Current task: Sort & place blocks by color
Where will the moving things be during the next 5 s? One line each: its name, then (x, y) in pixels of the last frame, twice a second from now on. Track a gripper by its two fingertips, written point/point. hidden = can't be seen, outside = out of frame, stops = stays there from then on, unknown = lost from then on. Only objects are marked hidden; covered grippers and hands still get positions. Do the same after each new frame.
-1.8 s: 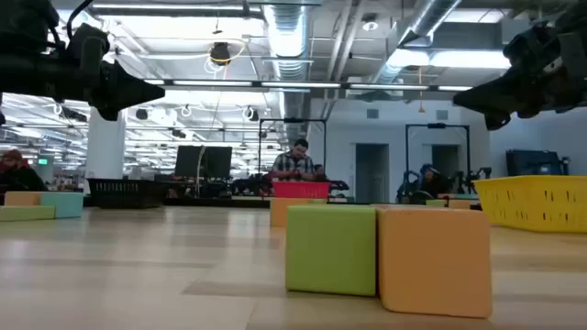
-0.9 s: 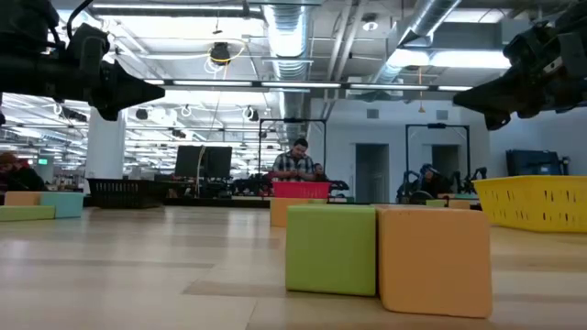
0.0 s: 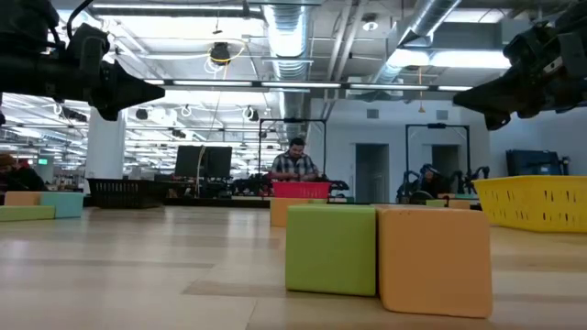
small green block: (437, 206) (437, 206) (437, 206) (437, 206) (437, 206) (437, 206) (437, 206) (437, 206) (437, 204) (479, 191) (521, 177)
robot's left gripper: (165, 96)/(165, 96) (165, 96)/(165, 96) (165, 85)/(165, 85) (171, 49)/(171, 49) (208, 77)/(211, 75) (219, 95)/(226, 92) (216, 103)/(223, 100) (216, 104)/(222, 101) (214, 108)/(221, 105) stops
robot's right gripper: (456, 104)/(454, 107) (454, 104)/(452, 106) (450, 70)/(448, 72) (442, 69)/(442, 71) (421, 116)/(428, 119) (425, 169)/(433, 165) (434, 194)/(437, 190) (439, 208)/(440, 204) (441, 203)/(441, 202) (447, 148)/(448, 152) (531, 153)/(533, 157)

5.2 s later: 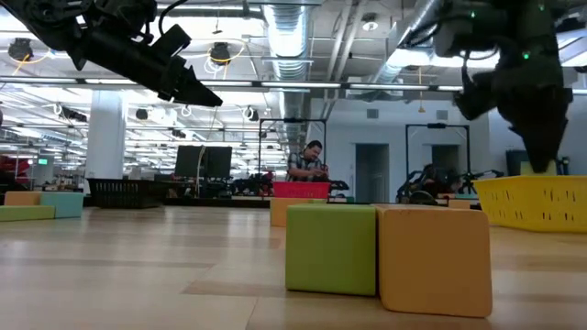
robot's left gripper: (216, 105)/(221, 104) (216, 105)/(221, 103) (216, 105)/(221, 103) (216, 105)/(222, 103) (212, 115)/(217, 111) (211, 117)/(217, 113) (211, 116)/(217, 112) (211, 115)/(217, 112) (212, 118)/(215, 114) (213, 118)/(214, 114) (211, 122)/(211, 119)
robot's right gripper: (545, 176)/(548, 178) (550, 191)/(557, 192) (528, 161)/(532, 167) (442, 141)/(448, 146) (422, 144)/(435, 147) (448, 182)/(466, 181) (436, 182)/(452, 181) (364, 154)/(366, 158) (330, 182)/(325, 178) (313, 179)/(317, 181) (293, 163)/(296, 164)

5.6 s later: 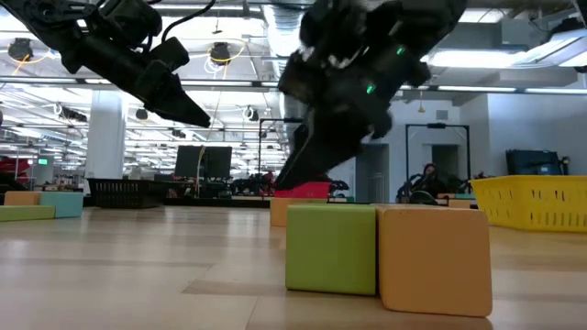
long orange block: (298, 213) (309, 213) (318, 214) (316, 214) (297, 129) hidden hidden hidden hidden hidden hidden
robot's left gripper: (209, 126)/(208, 121) (209, 126)/(207, 121) (209, 125)/(208, 121) (209, 126)/(208, 121) (208, 126)/(208, 121) (208, 127)/(208, 121) (207, 128)/(208, 121) (206, 130)/(206, 124) (207, 128)/(207, 122) (211, 122)/(205, 115) (193, 149)/(192, 143)
robot's right gripper: (286, 196)/(277, 196) (302, 201)/(291, 199) (316, 221)/(301, 212) (310, 221)/(303, 217) (296, 121)/(294, 126) (298, 160)/(302, 161) (294, 163)/(303, 165) (311, 142)/(319, 150) (366, 130)/(356, 153) (413, 109)/(404, 149) (366, 156)/(354, 169)

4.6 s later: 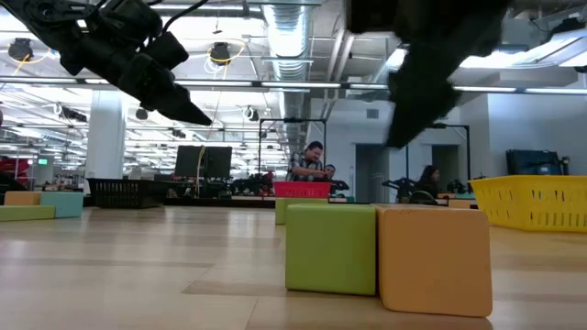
teal block: (61, 204) (61, 204) (61, 204) (61, 204) (63, 204) (65, 204) (101, 186) (159, 156) (162, 159) (151, 169) (144, 175)
robot's left gripper: (210, 124)/(201, 118) (178, 163)/(180, 157) (82, 183)/(97, 181) (44, 205)/(59, 209) (47, 215)/(53, 218) (63, 216)/(67, 219) (68, 217)/(71, 219) (168, 161)/(169, 163) (155, 159)/(160, 161) (141, 162)/(150, 164) (133, 161)/(150, 165)
robot's right gripper: (402, 125)/(392, 160) (367, 156)/(353, 166) (343, 159)/(326, 162) (345, 161)/(324, 162) (344, 162)/(324, 163) (344, 162)/(325, 163) (344, 162)/(326, 163) (362, 141)/(345, 147) (375, 125)/(370, 127) (378, 144)/(378, 142) (390, 153)/(387, 151)

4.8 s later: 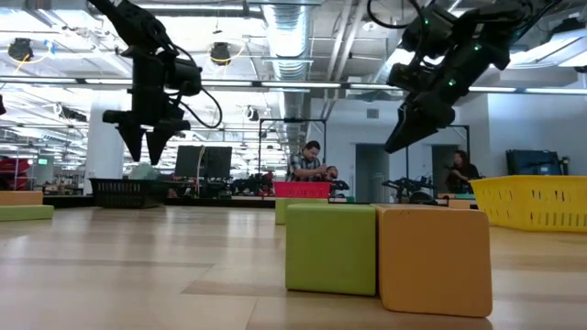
small orange block: (460, 207) (460, 207) (460, 207) (460, 207) (460, 207) (460, 207) (460, 207) (460, 207) (450, 202) (401, 160) (346, 142)
robot's left gripper: (135, 161)/(151, 165) (141, 157)/(158, 161) (209, 143)/(220, 142) (271, 129)/(271, 121) (280, 133)/(274, 125) (284, 128)/(282, 124) (283, 130)/(281, 125) (282, 132)/(281, 126) (281, 133)/(280, 128) (276, 134)/(281, 134) (242, 136)/(255, 144)
robot's right gripper: (387, 152)/(385, 150) (390, 152)/(386, 150) (381, 144)/(380, 145) (372, 133)/(371, 136) (338, 140)/(333, 142) (399, 160)/(416, 158) (441, 193)/(462, 189) (443, 203)/(463, 200) (446, 203)/(456, 202) (398, 155)/(405, 156) (331, 120)/(334, 125)

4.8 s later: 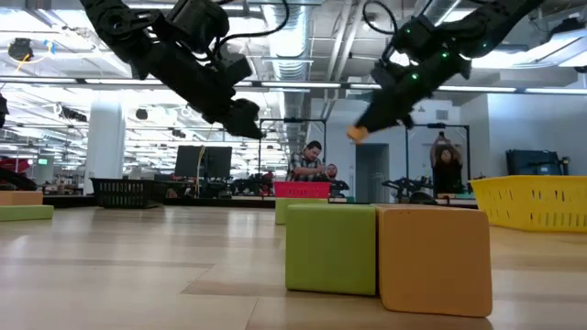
small orange block: (358, 133) (329, 155) (306, 173) hidden hidden hidden hidden hidden hidden hidden hidden
flat green block: (24, 213) (24, 213) (24, 213) (24, 213) (24, 213) (24, 213) (24, 213) (44, 209) (78, 203) (173, 169) (327, 113)
robot's left gripper: (244, 127)/(258, 137) (249, 153)/(262, 150) (249, 154)/(262, 152) (230, 135)/(241, 131) (136, 160)/(153, 149) (37, 189)/(52, 186) (9, 216)/(20, 221) (2, 221)/(7, 227) (5, 222)/(5, 224) (186, 174)/(185, 174) (344, 101)/(343, 93)
robot's right gripper: (351, 123)/(355, 128) (312, 148)/(316, 153) (302, 167)/(310, 171) (313, 150)/(323, 156) (326, 122)/(330, 131) (327, 134)/(331, 142) (325, 132)/(329, 141) (326, 132)/(329, 141) (328, 134)/(331, 143) (368, 128)/(371, 135) (392, 54)/(397, 62)

